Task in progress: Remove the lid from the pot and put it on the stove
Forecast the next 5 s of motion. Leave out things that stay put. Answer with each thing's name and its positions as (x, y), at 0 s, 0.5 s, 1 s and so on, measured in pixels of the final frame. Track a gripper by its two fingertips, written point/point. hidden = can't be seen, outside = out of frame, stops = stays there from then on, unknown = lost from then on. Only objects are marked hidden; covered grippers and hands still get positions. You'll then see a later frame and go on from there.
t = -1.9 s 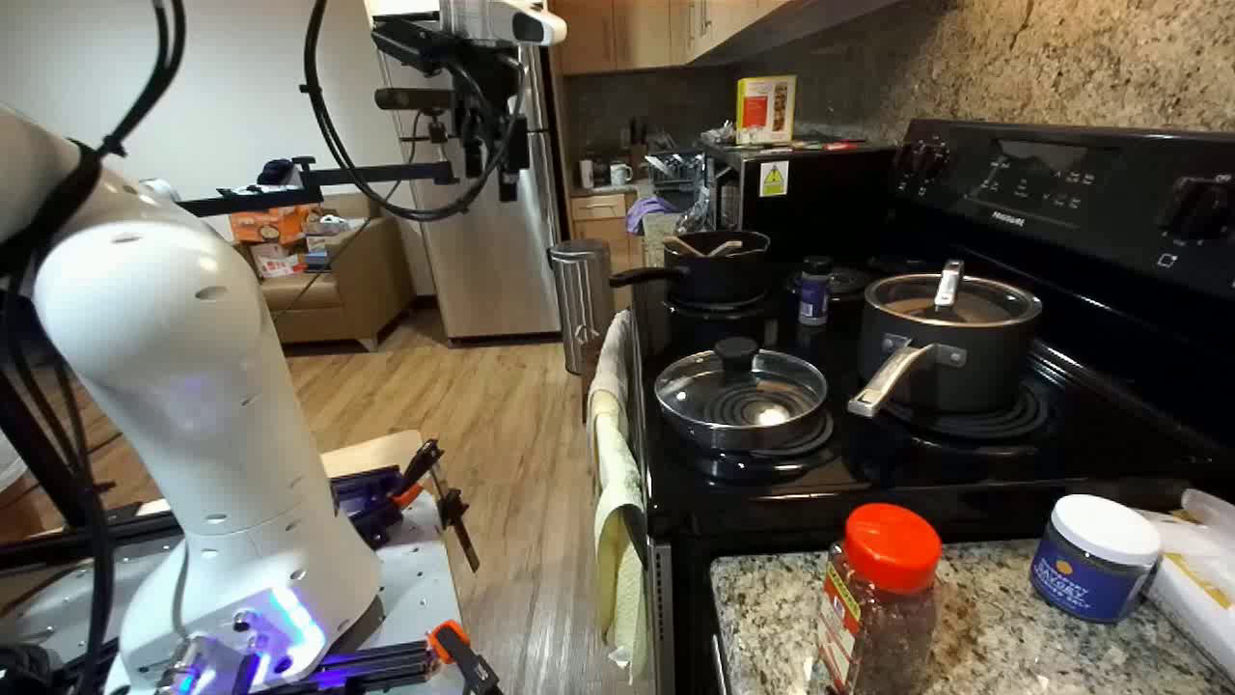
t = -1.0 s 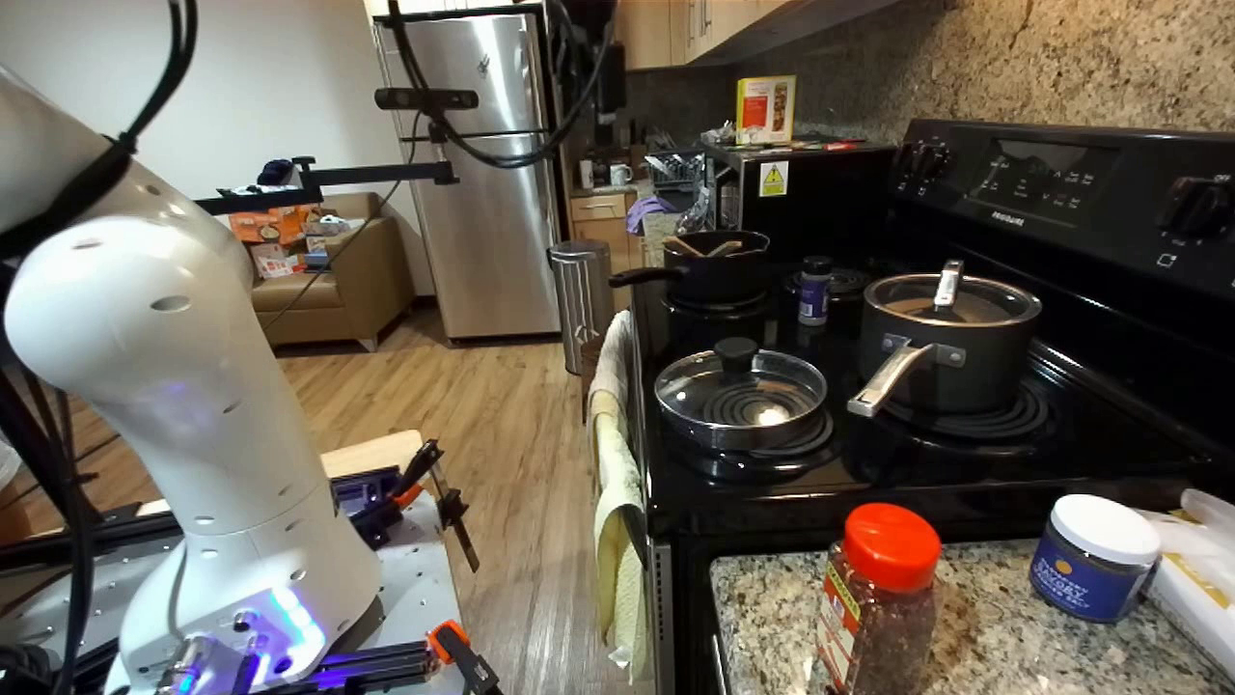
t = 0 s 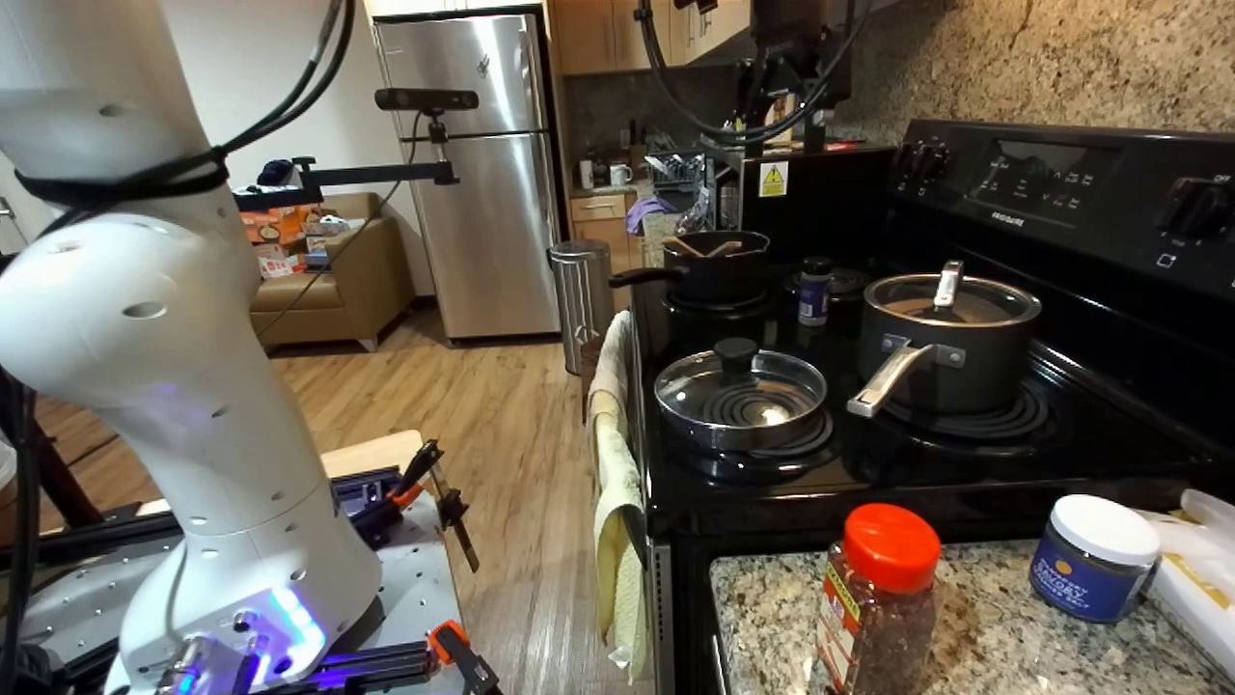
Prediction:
black two-finger gripper: (812, 152)/(753, 147) (842, 165)/(777, 159) (927, 225)/(849, 217) (939, 265)/(857, 256) (954, 272)/(869, 265) (964, 275)/(879, 269) (973, 283)/(895, 278) (966, 288)/(918, 285) (966, 291)/(933, 290) (998, 290)/(913, 284) (996, 291)/(916, 285)

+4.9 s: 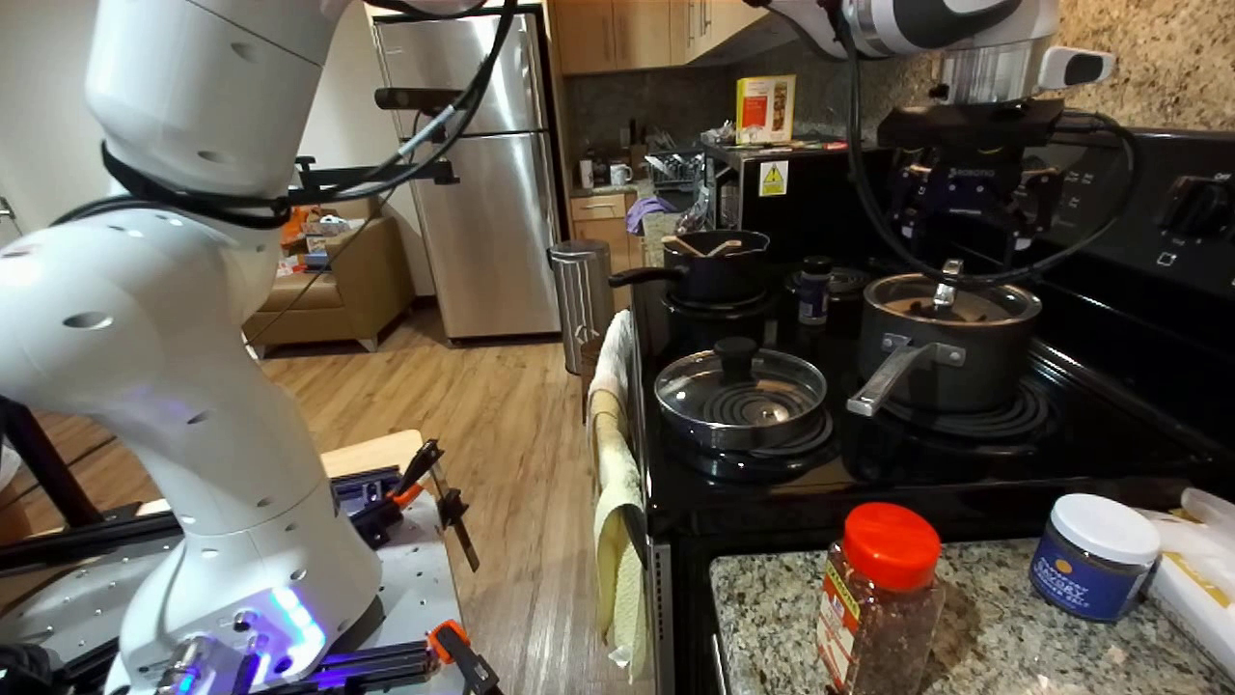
glass lid with metal handle: (951, 297) (952, 297) (953, 297) (915, 261) (877, 224) (836, 205) (780, 258) (736, 304) (737, 323) (737, 327) (757, 335)
black two-finger gripper: (1001, 290)/(913, 284) (979, 293)/(925, 290) (957, 297)/(938, 295) (919, 254)/(901, 252) (881, 210)/(863, 208) (840, 187)/(823, 185) (786, 244)/(771, 242) (743, 295)/(729, 293) (742, 316)/(729, 311) (748, 319)/(734, 313) (761, 322)/(747, 320)

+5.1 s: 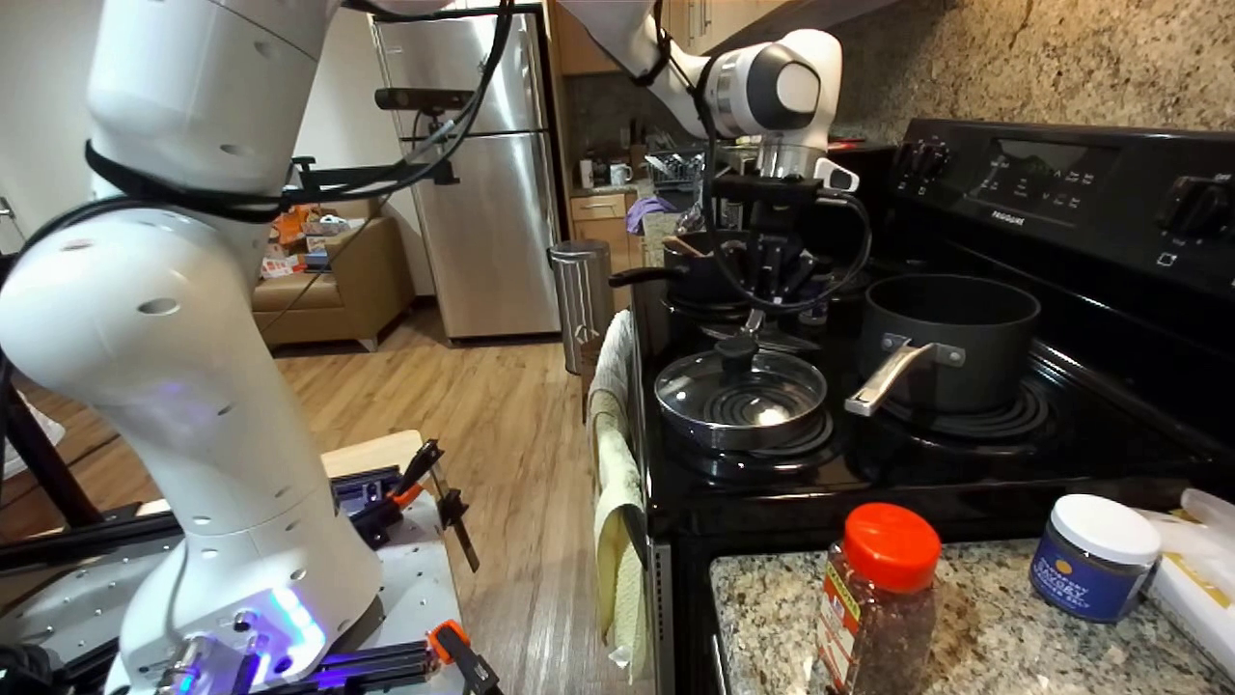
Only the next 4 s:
black two-finger gripper: (762, 322)/(749, 320) (767, 326)/(753, 324) (774, 328)/(760, 326) (786, 315)/(745, 311) (787, 294)/(733, 286) (756, 263)/(712, 250) (696, 226)/(668, 207) (674, 211)/(647, 190) (668, 217)/(650, 196)

